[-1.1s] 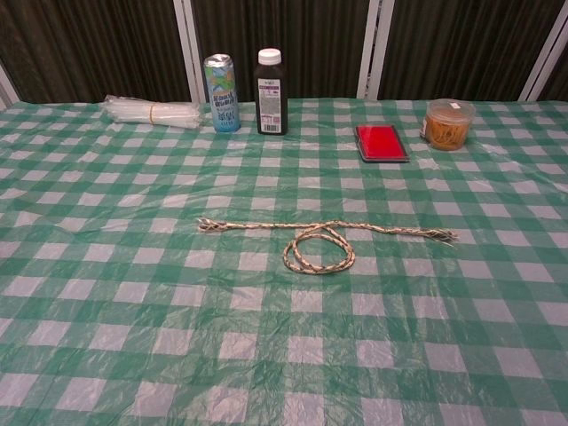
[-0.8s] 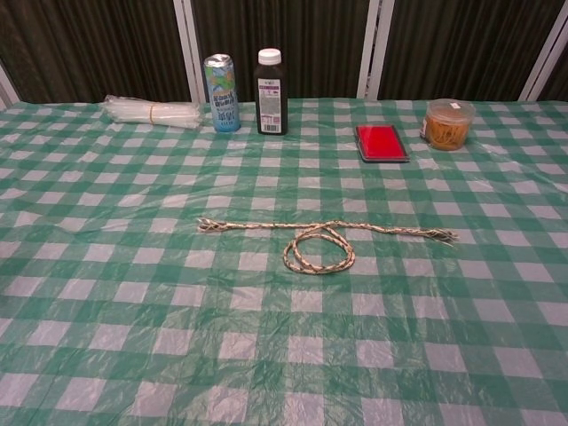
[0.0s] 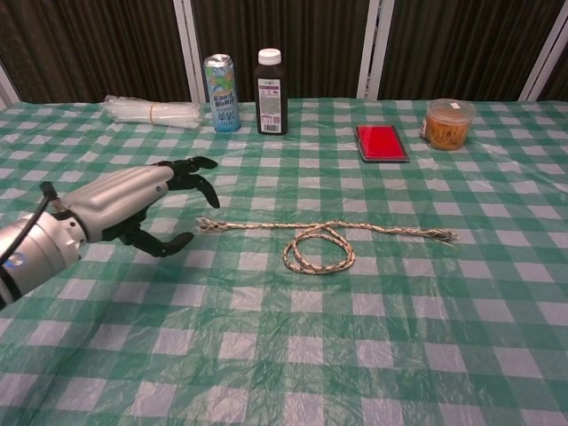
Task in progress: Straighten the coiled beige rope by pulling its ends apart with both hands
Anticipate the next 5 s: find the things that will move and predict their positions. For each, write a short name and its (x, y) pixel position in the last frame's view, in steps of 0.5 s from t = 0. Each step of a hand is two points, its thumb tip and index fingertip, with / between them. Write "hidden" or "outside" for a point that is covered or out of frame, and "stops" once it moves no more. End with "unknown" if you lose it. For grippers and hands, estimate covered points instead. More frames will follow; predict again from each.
beige braided rope: (324, 241) (324, 241) (324, 241) (324, 242) (323, 243) (318, 243) (313, 242) (313, 242) (312, 242) (329, 236) (317, 228)
left robot hand: (192, 235)/(217, 206) (219, 227)/(233, 210) (217, 228)/(227, 221) (215, 230)/(219, 225) (211, 233)/(214, 229) (200, 233)/(203, 228) (192, 226)/(195, 221) (192, 226)/(195, 221) (185, 225)/(189, 220) (129, 210)/(132, 206) (43, 213)/(46, 209)
right robot hand: outside outside outside outside outside (464, 228)/(448, 200) (430, 236)/(419, 218) (423, 240)/(418, 228) (433, 233)/(431, 227) (529, 201)/(527, 195) outside

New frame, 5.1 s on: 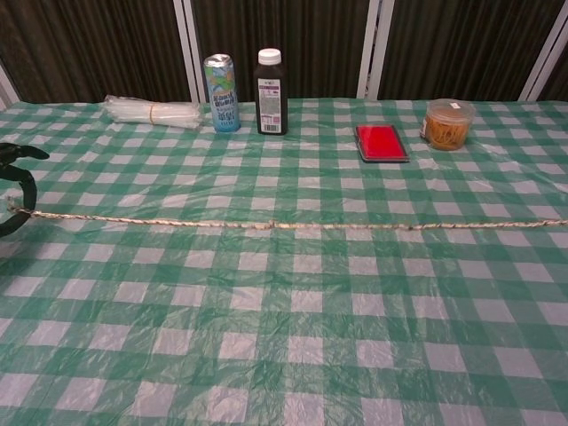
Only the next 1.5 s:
beige braided rope: (315, 226) (312, 246) (316, 255) (318, 253)
left robot hand: (26, 214)/(29, 209) (21, 233)/(25, 227) (20, 246)/(41, 207) outside

